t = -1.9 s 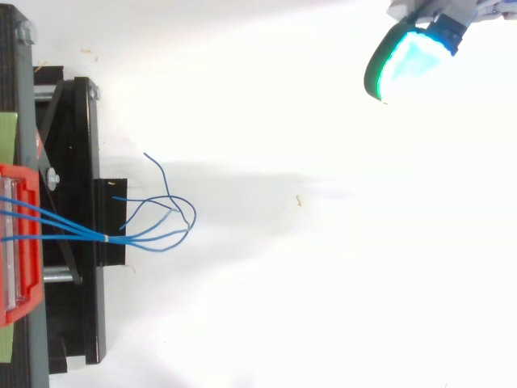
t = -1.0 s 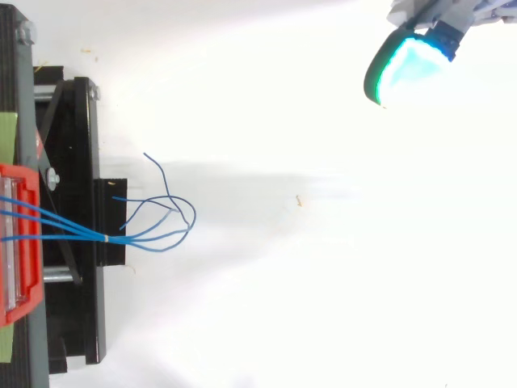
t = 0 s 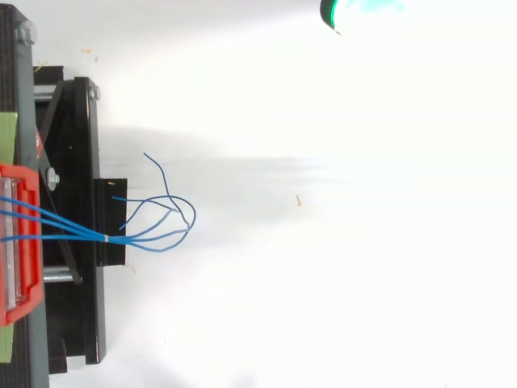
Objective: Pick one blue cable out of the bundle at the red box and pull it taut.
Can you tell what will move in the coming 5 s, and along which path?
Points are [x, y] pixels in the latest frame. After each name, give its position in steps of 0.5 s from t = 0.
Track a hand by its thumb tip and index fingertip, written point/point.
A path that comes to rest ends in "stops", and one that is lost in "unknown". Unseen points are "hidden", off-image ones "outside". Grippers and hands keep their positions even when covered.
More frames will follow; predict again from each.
blue cable: [129, 243] [129, 243] [129, 243] [129, 243] [129, 243] [129, 243] [129, 243] [129, 243] [129, 247] [128, 260] [125, 278]
blue cable: [115, 238] [115, 238] [115, 238] [115, 238] [115, 238] [115, 238] [115, 238] [115, 238] [116, 243] [116, 259] [114, 279]
blue cable: [118, 238] [118, 238] [118, 238] [118, 238] [118, 238] [118, 238] [118, 238] [118, 238] [119, 243] [119, 259] [118, 279]
robot hand with glowing fingertips: [428, 47]/[352, 26] [342, 102]/[269, 83] [256, 157]/[187, 141] [205, 204]/[137, 187] [185, 240]/[122, 218] [175, 264]/[116, 239] [168, 278]/[111, 253] [158, 274]/[106, 248] [150, 277]/[105, 247] [136, 290]/[96, 262] [119, 300]/[79, 280]

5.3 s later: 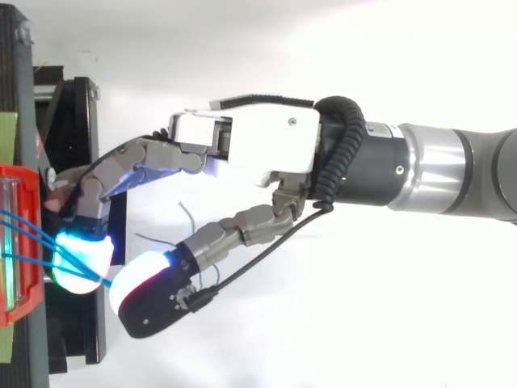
blue cable: [124, 285] [115, 271] [115, 269] [115, 269] [115, 267] [116, 260] [118, 256] [119, 257] [121, 259] [123, 262] [126, 264]
blue cable: [113, 285] [105, 268] [104, 264] [105, 263] [105, 262] [106, 257] [107, 254] [109, 255] [111, 257] [113, 261] [115, 264]
blue cable: [117, 285] [112, 266] [112, 261] [112, 260] [113, 259] [114, 255] [114, 252] [116, 254] [117, 257] [119, 260] [120, 263]
robot hand with glowing fingertips: [120, 310]/[77, 286] [130, 302]/[99, 270] [118, 310]/[87, 281] [109, 322]/[75, 290] [105, 315]/[72, 285] [105, 297]/[73, 272] [110, 284]/[79, 265] [116, 274]/[92, 264] [121, 274]/[100, 266] [123, 289]/[100, 275] [121, 298]/[96, 282]

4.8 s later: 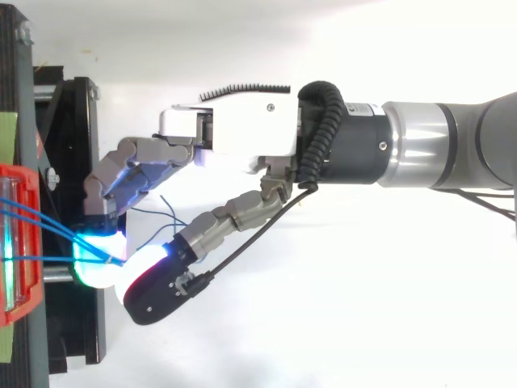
blue cable: [125, 264] [127, 265] [126, 256] [130, 248] [134, 245] [135, 241] [139, 242] [141, 238] [141, 237] [141, 237] [144, 234]
blue cable: [115, 263] [116, 265] [115, 256] [120, 247] [123, 244] [126, 240] [130, 243] [132, 236] stops
blue cable: [120, 262] [120, 265] [119, 261] [122, 256] [124, 254] [125, 251] [127, 251] stops
robot hand with glowing fingertips: [124, 298]/[99, 280] [115, 297]/[90, 285] [132, 302]/[98, 280] [130, 293]/[106, 274] [125, 286]/[108, 273] [117, 278]/[107, 271] [135, 294]/[109, 271] [123, 279]/[112, 270] [139, 291]/[115, 268] [158, 305]/[116, 269] [137, 291]/[120, 269]

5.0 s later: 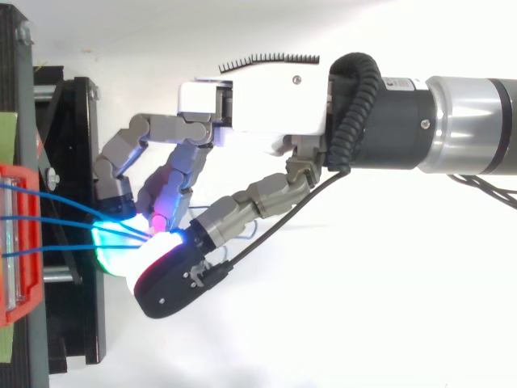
blue cable: [128, 247] [127, 247] [126, 252] [121, 267] [121, 273] [121, 278] [122, 279] [123, 276] [125, 275] [126, 273] [126, 271]
robot hand with glowing fingertips: [136, 291]/[120, 269] [132, 279]/[119, 269] [123, 268]/[117, 269] [149, 292]/[114, 270] [150, 295]/[115, 270] [145, 292]/[117, 270] [141, 291]/[118, 269] [139, 291]/[119, 269] [141, 294]/[119, 270] [155, 306]/[114, 274] [145, 297]/[116, 273]

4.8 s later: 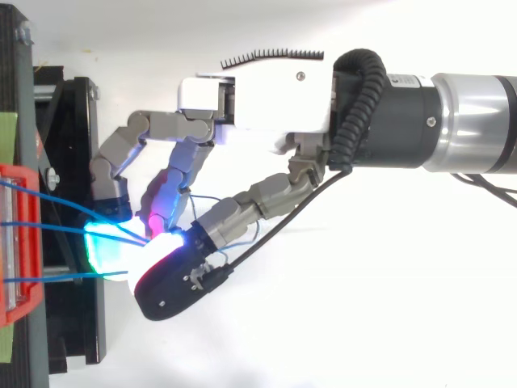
blue cable: [147, 241] [150, 238] [154, 236] [157, 232] [157, 227] [157, 226] [157, 218] [156, 213] [155, 210] [155, 207] [155, 206]
blue cable: [140, 243] [142, 242] [146, 241] [149, 238] [149, 235] [149, 234] [148, 254] [146, 245] [144, 242] [143, 238] [142, 235]
blue cable: [126, 272] [127, 268] [128, 264] [129, 260] [129, 258] [129, 257] [128, 271] [121, 272] stops
robot hand with glowing fingertips: [137, 293]/[113, 273] [156, 303]/[120, 271] [162, 301]/[126, 270] [138, 274]/[126, 269] [130, 261]/[125, 267] [128, 257]/[126, 265] [153, 285]/[124, 264] [142, 272]/[124, 263] [156, 280]/[124, 260] [143, 259]/[127, 256] [153, 264]/[132, 251]

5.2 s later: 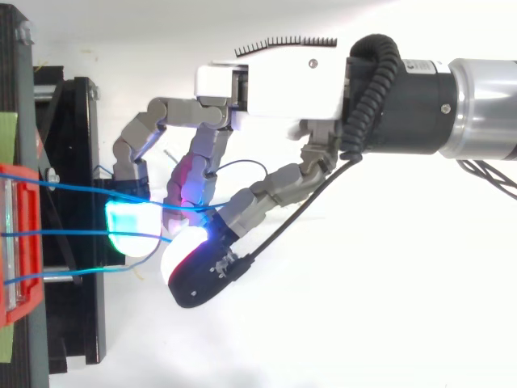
blue cable: [155, 205] [155, 203] [155, 204] [155, 197] [153, 183] [153, 172] [153, 166] [153, 158] [153, 149] [155, 143] [156, 137]
blue cable: [142, 234] [142, 234] [143, 240] [140, 235] [127, 254] [111, 288] stops
robot hand with glowing fingertips: [169, 280]/[134, 250] [145, 255]/[140, 249] [170, 273]/[141, 251] [149, 247]/[138, 244] [173, 245]/[147, 224] [164, 226]/[152, 211] [158, 212]/[152, 206] [153, 195]/[149, 196] [149, 178]/[147, 187] [154, 177]/[150, 181] [161, 180]/[155, 176]

